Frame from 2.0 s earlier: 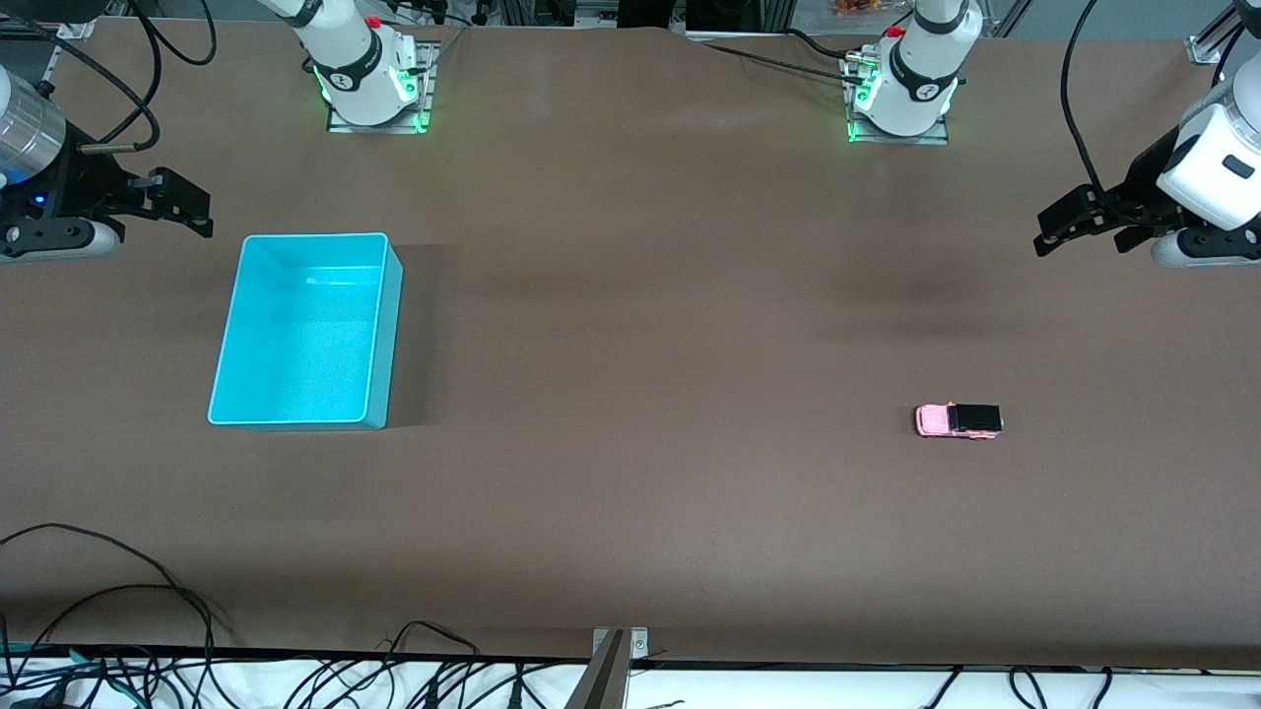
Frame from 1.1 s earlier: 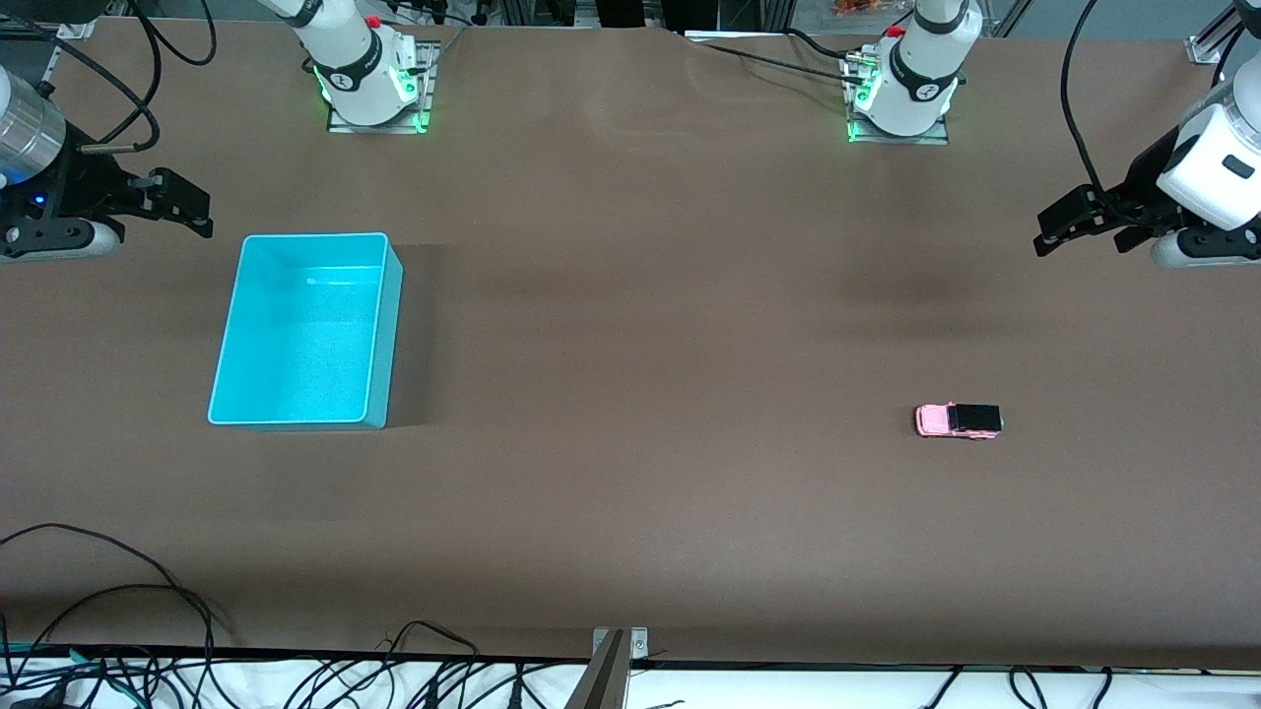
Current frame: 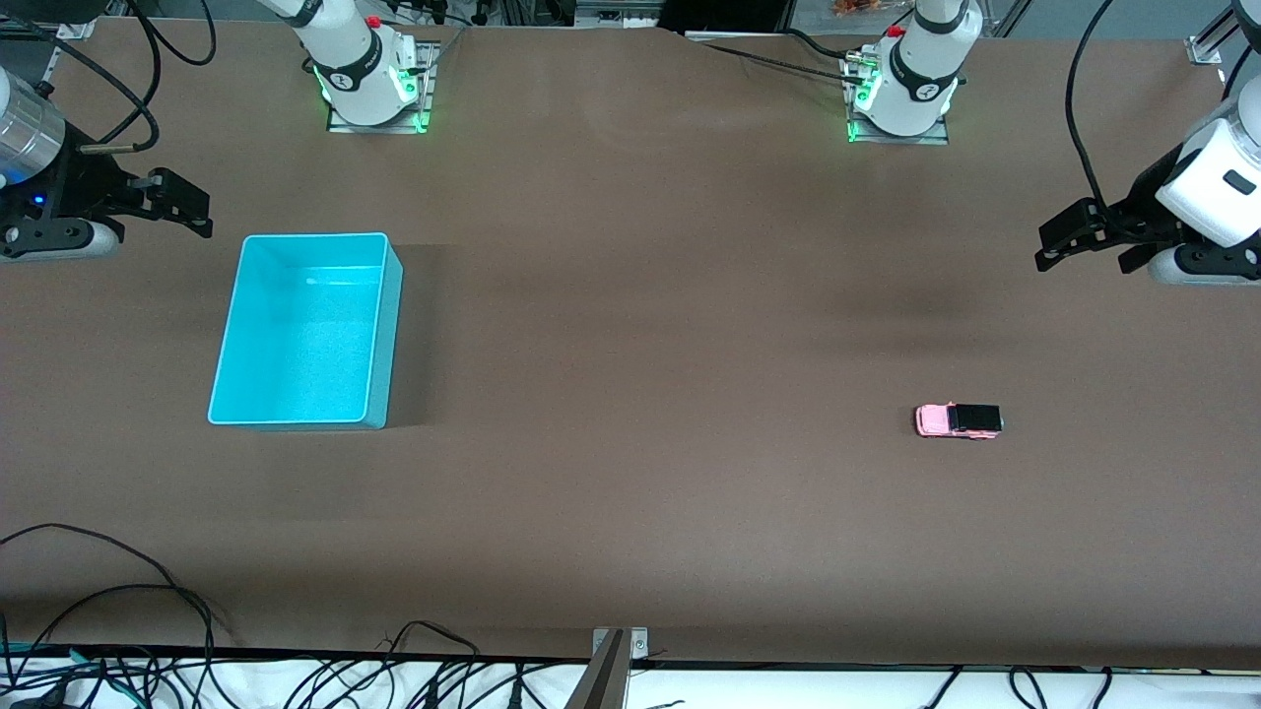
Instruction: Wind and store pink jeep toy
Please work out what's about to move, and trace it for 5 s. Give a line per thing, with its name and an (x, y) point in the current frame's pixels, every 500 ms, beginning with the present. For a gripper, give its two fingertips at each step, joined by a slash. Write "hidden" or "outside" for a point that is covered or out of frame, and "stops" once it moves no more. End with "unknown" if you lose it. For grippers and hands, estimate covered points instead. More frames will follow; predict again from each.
pink toy jeep: (958, 420) (958, 420) (958, 420) (958, 420) (958, 420) (957, 420) (956, 422) (991, 421) (1051, 416) (1071, 414) (1080, 413)
robot's left gripper: (1042, 263)/(1118, 265) (1049, 293)/(1121, 327) (1032, 353)/(1082, 407) (1000, 400)/(1023, 457) (978, 401)/(985, 455) (974, 399)/(978, 447) (967, 411)/(968, 439) (1001, 409)/(1006, 437) (1066, 402)/(1073, 429) (1092, 399)/(1099, 426) (1097, 399)/(1104, 426)

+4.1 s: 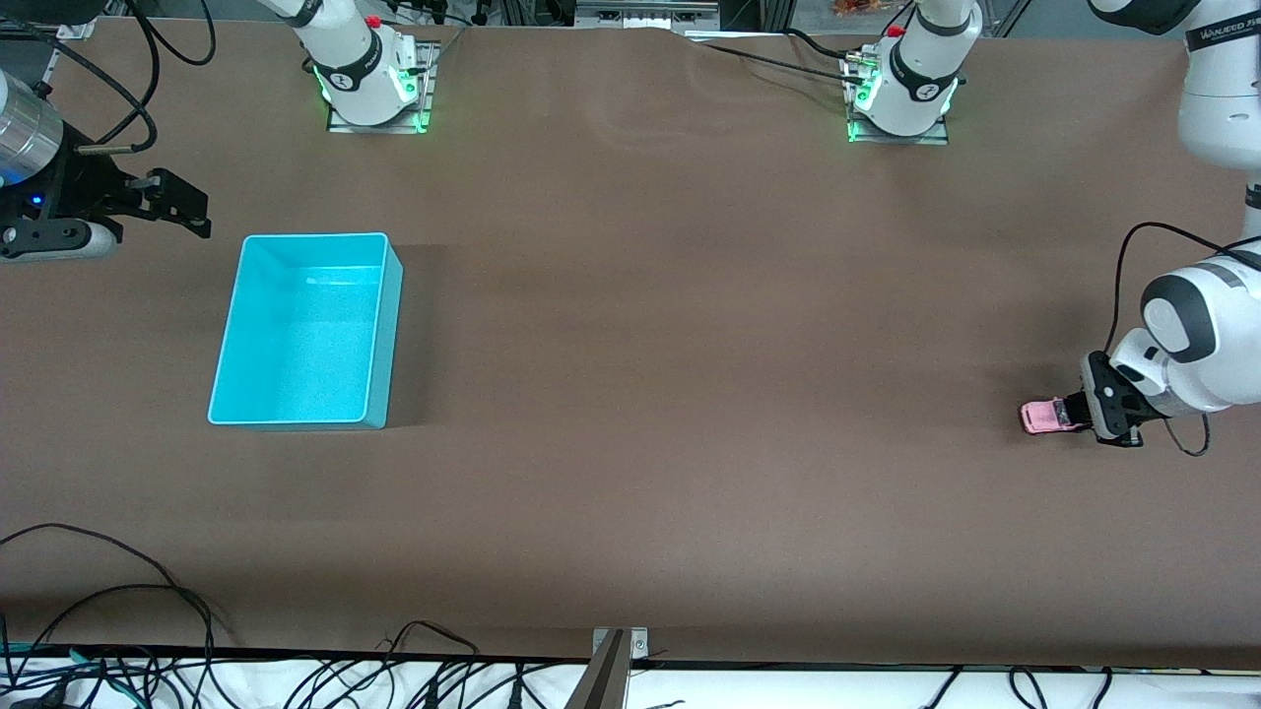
pink toy jeep: (1064, 416) (1073, 414) (1082, 412) (1074, 412) (1056, 413) (1011, 415) (897, 419) (749, 423) (577, 428) (488, 430) (455, 430)
robot's left gripper: (1076, 401)/(1083, 428) (1095, 399)/(1102, 426) (1098, 399)/(1104, 426) (1098, 399)/(1104, 426) (1102, 393)/(1116, 444) (1116, 397)/(1132, 449) (1112, 382)/(1136, 436) (1064, 373)/(1093, 427) (1038, 362)/(1071, 416) (1026, 351)/(1061, 405) (1023, 349)/(1062, 402)

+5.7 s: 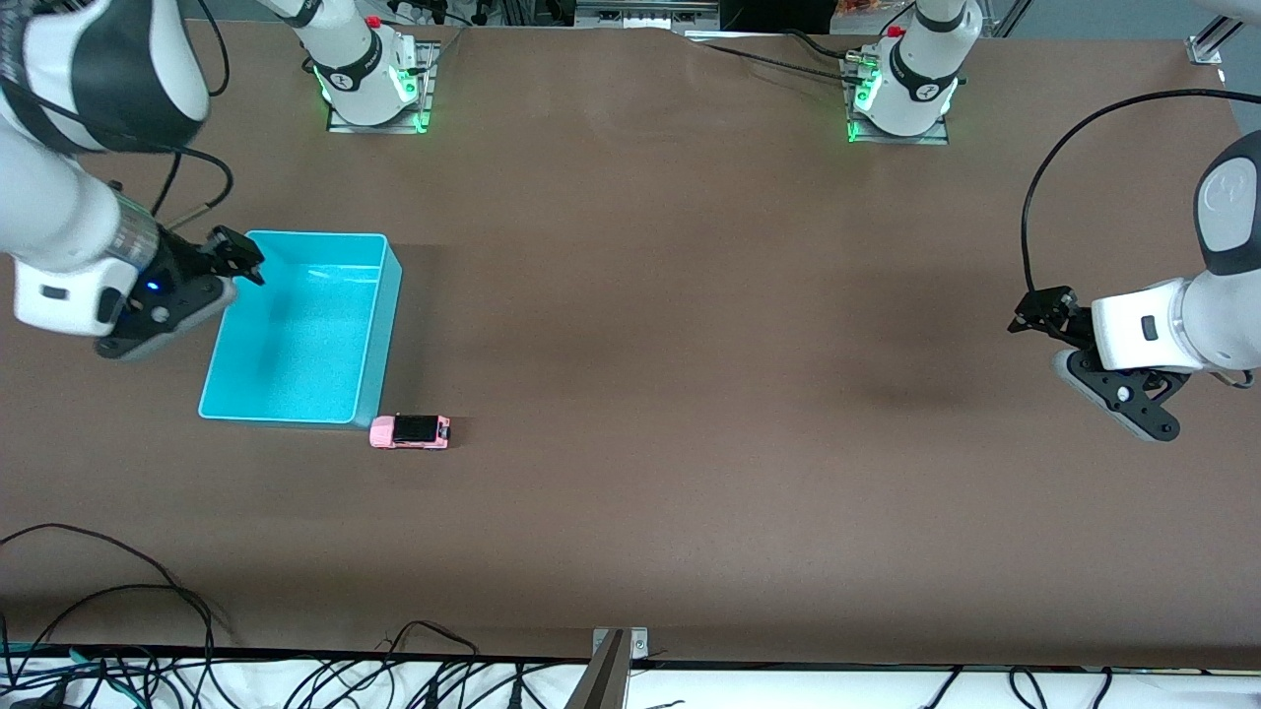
pink toy jeep: (410, 431) (410, 431) (410, 431) (410, 431) (408, 429) (397, 420) (367, 396) (309, 352) (280, 321) (297, 312) (313, 303)
robot's left gripper: (1017, 325)/(1073, 369) (995, 284)/(1064, 317) (975, 268)/(1046, 302) (1006, 287)/(1081, 315) (1030, 281)/(1109, 299) (1031, 272)/(1110, 289) (1034, 271)/(1112, 288) (1047, 273)/(1127, 288) stops
robot's right gripper: (190, 318)/(255, 280) (289, 390)/(325, 335) (365, 446)/(384, 391) (389, 458)/(398, 405) (401, 448)/(405, 412) (399, 451)/(401, 420) (337, 409)/(341, 374) (238, 357)/(242, 321) (283, 326)/(287, 295) (309, 311)/(313, 283) (309, 316)/(316, 270)

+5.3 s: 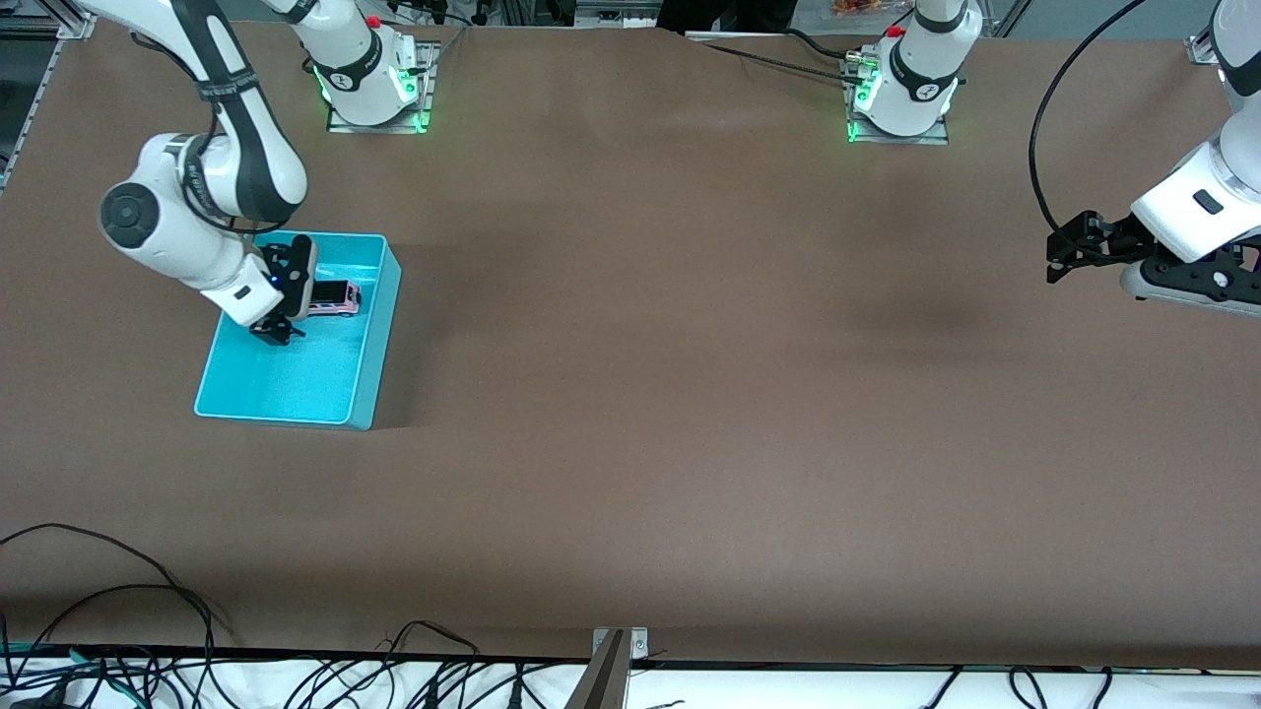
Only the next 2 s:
robot's right gripper: (297, 333)/(306, 283) (210, 342)/(248, 287) (141, 315)/(211, 290) (60, 263)/(143, 262) (27, 211)/(113, 213)

